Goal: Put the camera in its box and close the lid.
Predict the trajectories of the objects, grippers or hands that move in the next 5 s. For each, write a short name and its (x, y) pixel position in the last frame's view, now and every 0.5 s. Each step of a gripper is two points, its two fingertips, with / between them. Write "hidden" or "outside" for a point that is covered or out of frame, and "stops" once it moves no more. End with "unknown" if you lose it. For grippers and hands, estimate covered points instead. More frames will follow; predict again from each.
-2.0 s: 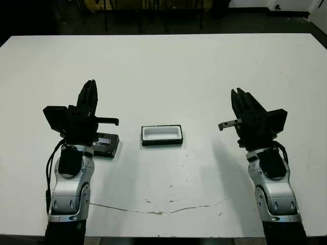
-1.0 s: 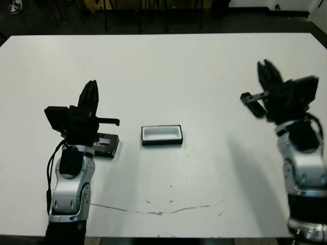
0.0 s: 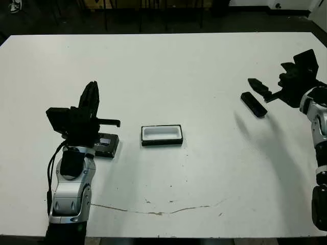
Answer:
small black camera: (253, 105) (253, 105) (253, 105) (253, 105) (253, 105) (251, 99) (248, 83) (219, 71) (178, 109) (169, 125) (169, 127)
right gripper: (248, 79)/(281, 64) (241, 91)/(272, 84) (240, 98)/(270, 94) (237, 109)/(266, 104) (242, 110)/(261, 107) (245, 104)/(257, 101) (242, 91)/(256, 86) (220, 83)/(231, 71) (184, 116)/(186, 102) (176, 133)/(177, 118) (175, 134)/(176, 120)

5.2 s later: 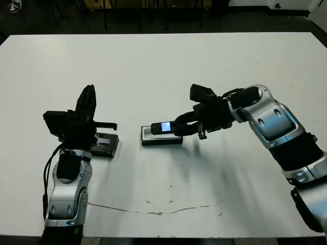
small black camera: (169, 127) (166, 129) (162, 131) stops
left gripper: (89, 85)/(93, 85) (90, 85)/(94, 85) (90, 86)/(94, 85) (90, 86)/(94, 85) (90, 86)/(94, 85) (90, 86)/(94, 85) (90, 86)/(95, 85) (90, 86)/(95, 85) (90, 86)/(94, 85) (90, 85)/(94, 85) (62, 64)/(67, 64)
right gripper: (174, 134)/(175, 120) (171, 135)/(172, 121) (168, 137)/(169, 123) (167, 134)/(166, 116) (170, 128)/(166, 104) (173, 111)/(180, 87) (174, 98)/(188, 80) (171, 105)/(175, 99) (173, 125)/(176, 120) (183, 124)/(185, 120) (225, 67)/(229, 65)

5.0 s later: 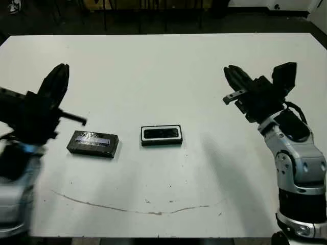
black box lid with label: (93, 144) (93, 144) (93, 144) (93, 144) (93, 144) (93, 143) (95, 138) (96, 134) stops
left gripper: (62, 64)/(67, 64) (84, 113)/(88, 116) (99, 150)/(102, 154) (101, 157)/(104, 160) (103, 152)/(106, 155) (111, 153)/(114, 156) (115, 141)/(117, 144) (119, 130)/(122, 133) (127, 118)/(131, 120) (117, 81)/(123, 86) (73, 64)/(86, 81)
right gripper: (225, 67)/(229, 65) (228, 71)/(233, 69) (229, 74)/(234, 72) (229, 75)/(234, 73) (228, 75)/(233, 73) (227, 76)/(231, 73) (227, 76)/(231, 74) (227, 77)/(231, 75) (227, 78)/(231, 76) stops

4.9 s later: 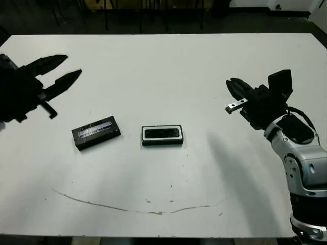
black box lid with label: (96, 133) (96, 133) (96, 133) (96, 133) (96, 133) (96, 133) (97, 133) (99, 134) (101, 135) (105, 133) (118, 121)
left gripper: (68, 56)/(82, 70) (93, 96)/(102, 124) (97, 106)/(100, 139) (95, 111)/(103, 142) (92, 116)/(101, 145) (89, 121)/(100, 148) (87, 125)/(99, 150) (88, 127)/(100, 148) (90, 129)/(102, 147) (94, 128)/(106, 144) (107, 115)/(117, 133)
right gripper: (227, 80)/(231, 78) (227, 81)/(232, 79) (227, 81)/(231, 79) (227, 81)/(231, 79) (227, 82)/(231, 80) (226, 83)/(231, 81) (226, 83)/(231, 81) (226, 83)/(231, 81) (226, 84)/(231, 82) (226, 84)/(231, 82) (224, 87)/(229, 84)

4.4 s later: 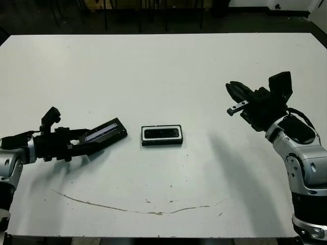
black box lid with label: (103, 135) (115, 123) (128, 111) (143, 118) (151, 126) (153, 126) (156, 129) (159, 129) (164, 129) (167, 133) (167, 133)
left gripper: (91, 131)/(103, 146) (104, 117)/(115, 135) (117, 104)/(126, 124) (132, 109)/(140, 130) (142, 117)/(145, 137) (143, 117)/(147, 137) (146, 121)/(148, 141) (150, 122)/(155, 142) (154, 122)/(160, 142) (158, 123)/(163, 145) (159, 123)/(162, 146)

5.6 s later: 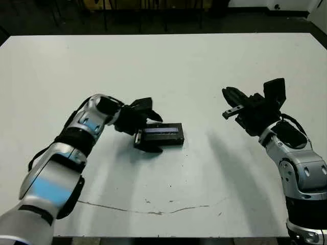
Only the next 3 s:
left gripper: (163, 121)/(163, 151) (122, 117)/(126, 149) (116, 116)/(123, 140) (142, 115)/(147, 126) (162, 117)/(166, 117) (156, 116)/(160, 117) (132, 72)/(137, 74)

